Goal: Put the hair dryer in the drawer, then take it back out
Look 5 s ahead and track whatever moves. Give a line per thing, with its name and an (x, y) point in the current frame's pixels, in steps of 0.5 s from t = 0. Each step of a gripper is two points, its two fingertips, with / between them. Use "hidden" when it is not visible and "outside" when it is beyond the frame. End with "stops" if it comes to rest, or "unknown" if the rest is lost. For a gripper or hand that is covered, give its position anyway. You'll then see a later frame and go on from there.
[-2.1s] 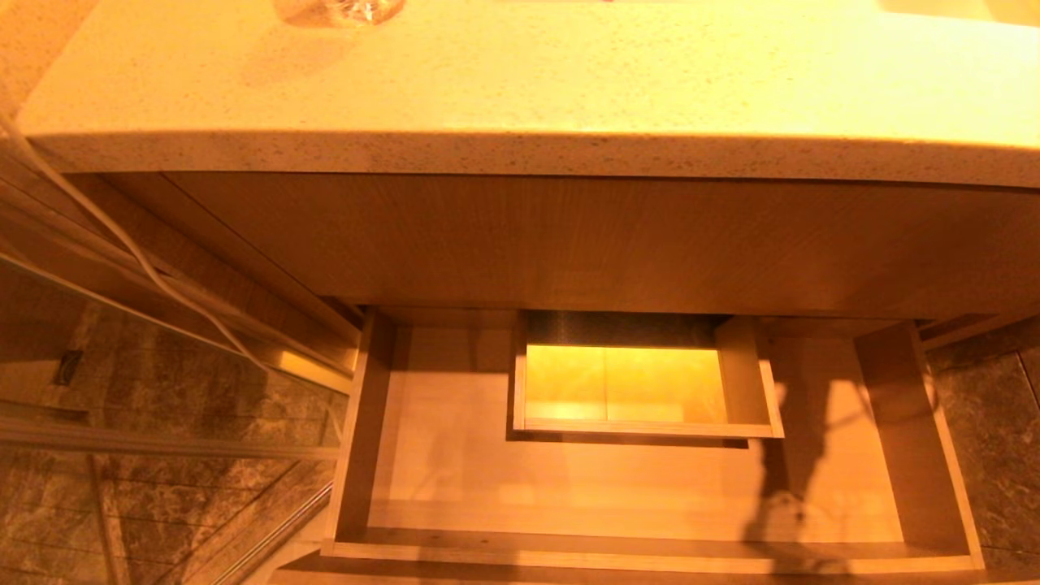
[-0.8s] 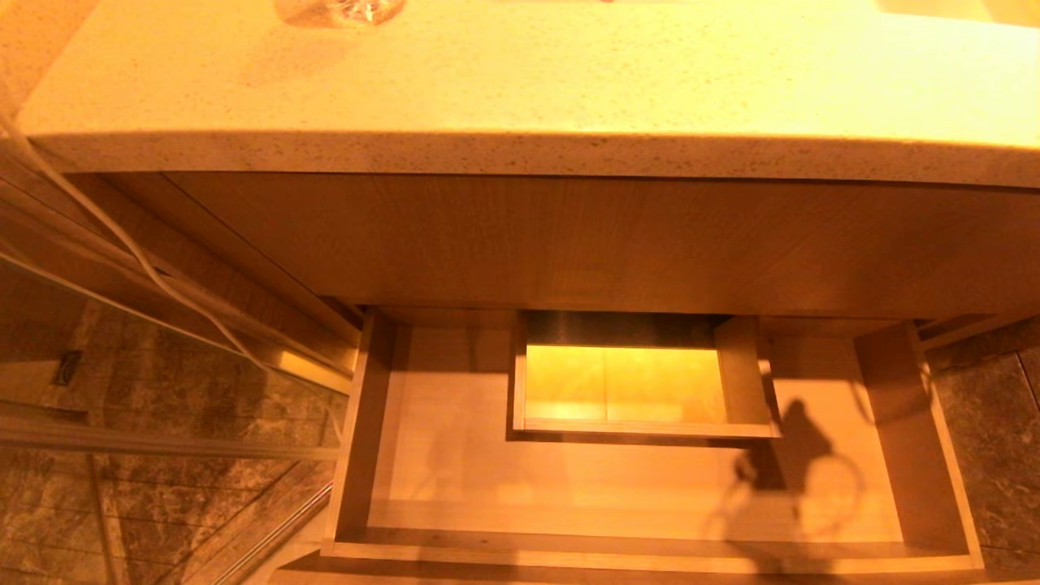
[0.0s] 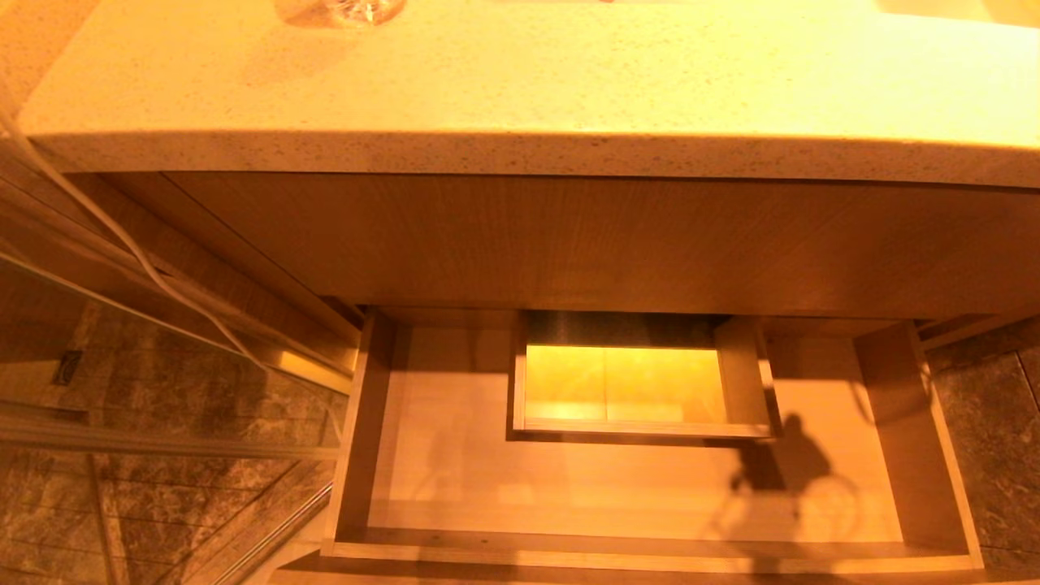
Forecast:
wooden drawer: (639, 445) (639, 429) (640, 387) (640, 380) (641, 379) (646, 371) (653, 367) (656, 379) stops

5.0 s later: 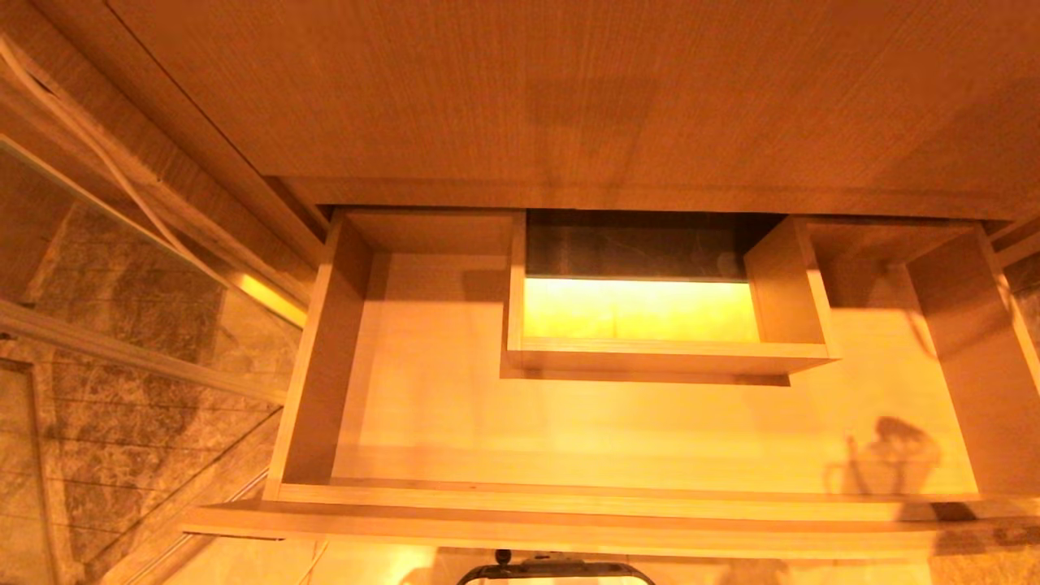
wooden drawer: (656, 384) (656, 384) (656, 384) (656, 384) (656, 384) (656, 365) (654, 311) (651, 276) (649, 260) (648, 256) (648, 251)
robot's right gripper: outside outside outside outside outside outside (1017, 416)/(1018, 415) (996, 367)/(997, 366) (971, 329)/(973, 328) (960, 305)/(962, 303) (954, 280)/(956, 278)

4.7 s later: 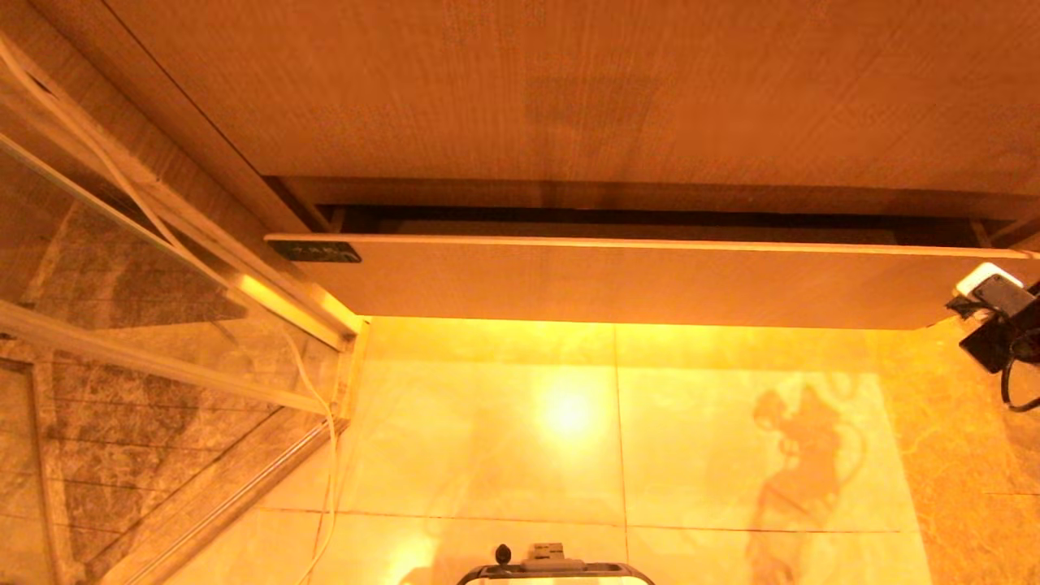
robot's right gripper: (958, 292)/(960, 291) (949, 278)/(951, 276) (937, 254)/(938, 253) (930, 241)/(932, 240) (923, 257)/(925, 255) (931, 355)/(932, 354) (1013, 376)/(1016, 375) outside outside outside outside

